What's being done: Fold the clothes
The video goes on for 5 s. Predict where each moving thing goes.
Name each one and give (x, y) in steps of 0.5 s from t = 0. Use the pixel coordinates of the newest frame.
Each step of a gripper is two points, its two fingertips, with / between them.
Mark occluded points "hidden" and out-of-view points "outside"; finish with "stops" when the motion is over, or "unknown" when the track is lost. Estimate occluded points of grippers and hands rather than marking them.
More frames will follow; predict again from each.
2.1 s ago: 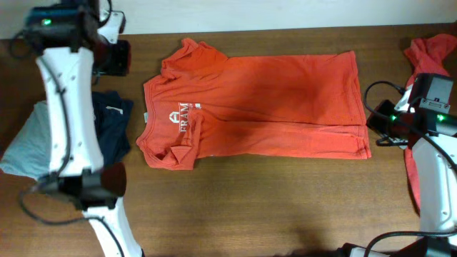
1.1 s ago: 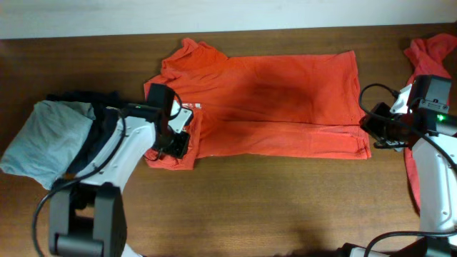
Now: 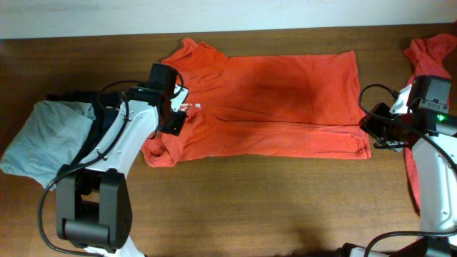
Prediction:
robot's left gripper: (169, 124)/(169, 124) (162, 104)/(163, 104) (155, 104)/(158, 106) (144, 118)/(160, 120) (156, 129)/(159, 129) (153, 105)/(153, 105) (149, 96)/(149, 96) (151, 97)/(151, 97) (152, 102)/(157, 104) (141, 97)/(150, 99) (169, 135)/(172, 136)

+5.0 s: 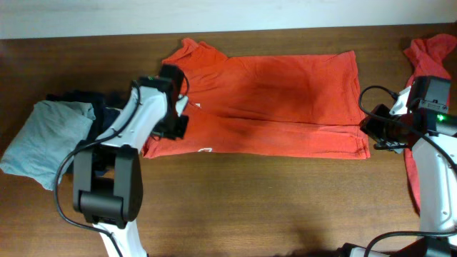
robot's left gripper: (169, 135)/(172, 136) (149, 142)/(151, 142) (145, 141)/(147, 141) (153, 117)/(156, 118) (160, 125)/(163, 125) (150, 130)/(153, 130) (147, 132)/(149, 132) (179, 106)/(181, 107) (249, 129)/(250, 131) (274, 144)/(274, 145) (275, 144)/(276, 144)
robot's right gripper: (361, 123)/(372, 132) (361, 123)/(372, 132) (354, 134)/(365, 143) (340, 146)/(347, 150) (341, 154)/(342, 155) (348, 159)/(348, 159) (349, 161)/(350, 161) (349, 157)/(349, 157) (339, 142)/(340, 142) (321, 142)/(322, 143) (313, 143)/(314, 143)

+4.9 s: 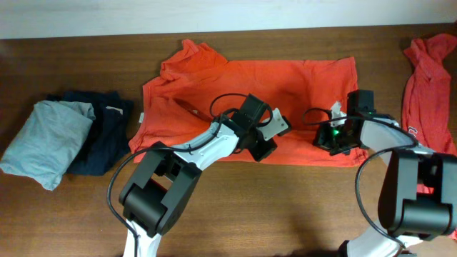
robot's left gripper: (274, 146)/(274, 146) (275, 145)/(275, 145) (274, 145)/(274, 145) (275, 145)/(275, 145) (249, 129)/(252, 129) (162, 103)/(178, 104) (152, 154)/(167, 151) (145, 161)/(162, 155) (153, 161)/(153, 161) stops
robot's right gripper: (314, 143)/(314, 143) (314, 134)/(314, 134) (326, 123)/(326, 123) (337, 130)/(338, 130) (332, 148)/(333, 149) (330, 148)/(333, 151) (331, 151)/(342, 158) (331, 158)/(344, 166) (334, 156)/(349, 167) (338, 154)/(346, 159) (338, 159)/(341, 162)

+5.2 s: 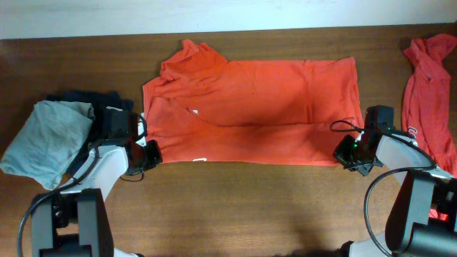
orange t-shirt: (251, 110) (256, 124) (259, 136) stops
robot's left gripper: (153, 161)/(153, 161) (155, 175)/(155, 175) (161, 197)/(161, 197) (155, 190)/(157, 189) (137, 133)/(151, 129) (169, 86)/(181, 88) (189, 73)/(202, 79) (185, 72)/(199, 79) (191, 79)/(203, 85) (191, 69)/(191, 69) (185, 72)/(195, 77)
robot's right gripper: (340, 161)/(340, 161) (352, 181)/(353, 181) (362, 186)/(362, 186) (362, 184)/(369, 190) (366, 133)/(379, 144) (345, 116)/(356, 123) (346, 118)/(358, 126) (346, 120)/(358, 128) stops

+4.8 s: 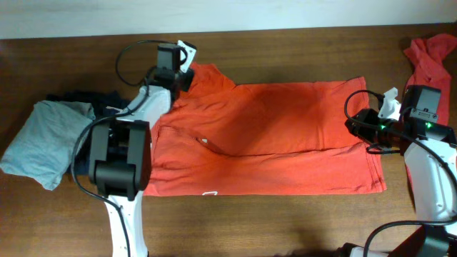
robot's left gripper: (180, 68)/(182, 69) (203, 77)/(214, 84) (197, 72)/(207, 77) (195, 63)/(195, 63) (180, 46)/(180, 46) (172, 39)/(175, 40) (167, 55)/(194, 68) (206, 54)/(231, 64) (208, 59)/(236, 52) (198, 82)/(228, 75) (185, 46)/(215, 46)
robot's right gripper: (346, 122)/(358, 130) (347, 123)/(358, 131) (347, 123)/(358, 131) (347, 124)/(358, 131) (347, 124)/(358, 131) (347, 125)/(357, 132) (347, 123)/(358, 130) (350, 110)/(364, 118) (351, 103)/(367, 111) stops

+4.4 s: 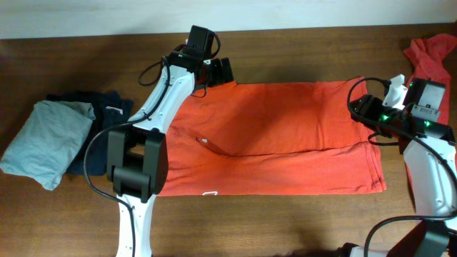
robot's left gripper: (200, 82)/(229, 74) (186, 55)/(216, 52) (200, 50)/(229, 54) (205, 57)/(227, 61) (207, 62)/(224, 66) (213, 67)/(214, 67) (211, 60)/(211, 61) (213, 64)/(213, 64) stops
robot's right gripper: (350, 105)/(366, 113) (350, 105)/(366, 114) (349, 107)/(365, 116) (348, 110)/(364, 119) (349, 110)/(363, 119) (351, 111)/(365, 119) (356, 100)/(371, 108) (361, 90)/(377, 99) (360, 78)/(375, 87) (354, 75)/(368, 83) (353, 75)/(364, 82)

